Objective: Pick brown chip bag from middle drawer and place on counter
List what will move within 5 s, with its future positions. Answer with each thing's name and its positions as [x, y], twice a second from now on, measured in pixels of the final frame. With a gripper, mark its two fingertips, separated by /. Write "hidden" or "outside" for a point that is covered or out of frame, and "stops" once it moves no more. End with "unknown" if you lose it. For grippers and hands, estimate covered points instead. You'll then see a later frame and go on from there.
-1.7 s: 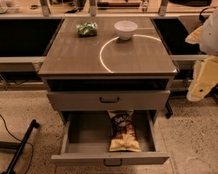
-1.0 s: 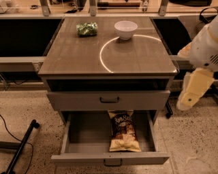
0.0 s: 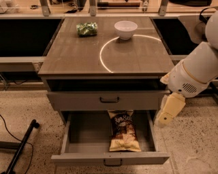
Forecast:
robot gripper: [159, 125]/[161, 80] [146, 137]/[150, 95] [139, 143]/[145, 103] [135, 146]/[142, 108] [130, 148]/[140, 114] [130, 149]/[140, 117] [129, 149]/[140, 120] [126, 146]/[138, 121] [125, 145]/[136, 123] [122, 143]/[133, 123] [120, 141]/[129, 125]

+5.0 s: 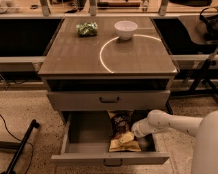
brown chip bag: [123, 132] [122, 132] [124, 132] [127, 132] [128, 133] [128, 133] [125, 138] [123, 143] [121, 143] [123, 139] [126, 135]
robot gripper: [120, 141]/[129, 125] [120, 138]/[125, 130] [123, 133]/[126, 129] [127, 130]/[129, 127] [129, 130]/[131, 126] [128, 131]/[130, 127] [125, 135]/[127, 132] [123, 140]/[123, 136] [123, 141]/[123, 137] [126, 136]/[126, 132] [129, 133]/[129, 128]

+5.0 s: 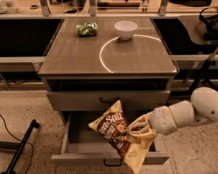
brown chip bag: [126, 135] [126, 125] [127, 112] [128, 103] [127, 92] [126, 72] [124, 58] [122, 49] [121, 46] [123, 46] [124, 48]
robot gripper: [129, 133]/[129, 128] [130, 123]/[129, 118] [132, 109]/[132, 104] [135, 99]/[134, 94] [135, 89]/[134, 84] [135, 69]/[135, 64] [133, 54]/[133, 49] [131, 44]/[130, 39] [129, 41]/[130, 36] [129, 41]/[130, 35] [130, 46]/[131, 35]

